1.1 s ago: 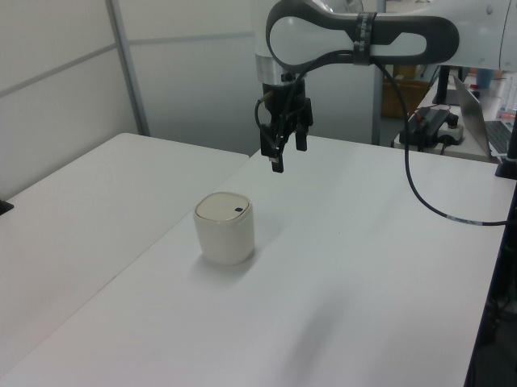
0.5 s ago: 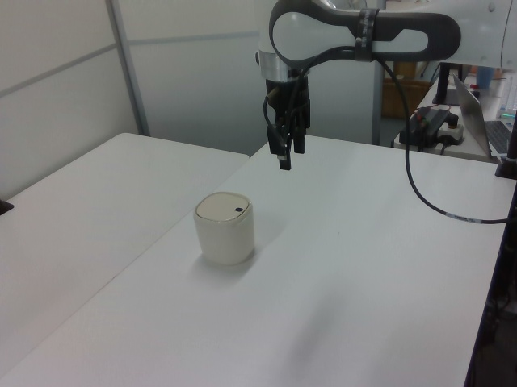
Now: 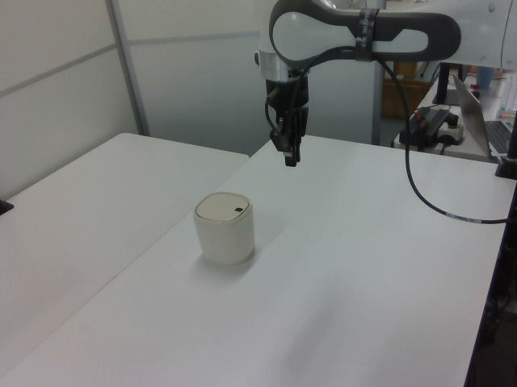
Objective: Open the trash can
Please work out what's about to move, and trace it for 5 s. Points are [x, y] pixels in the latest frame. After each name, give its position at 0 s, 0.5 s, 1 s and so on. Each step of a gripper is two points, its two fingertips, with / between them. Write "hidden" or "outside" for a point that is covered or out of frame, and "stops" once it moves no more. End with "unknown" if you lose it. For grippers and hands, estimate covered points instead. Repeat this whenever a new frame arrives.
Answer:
cream trash can lid: [222, 206] [222, 206] [222, 206] [222, 206] [222, 206] [222, 206] [217, 197] [210, 187] [204, 185] stops
gripper: [295, 161]/[291, 166] [293, 167]/[293, 167] [260, 179]/[260, 179] [242, 191]/[242, 191] [240, 195]/[240, 195] [242, 206]/[242, 206] [241, 204]/[241, 204] [241, 162]/[241, 162] [266, 160]/[265, 160] [280, 165]/[274, 170] [293, 152]/[273, 168]

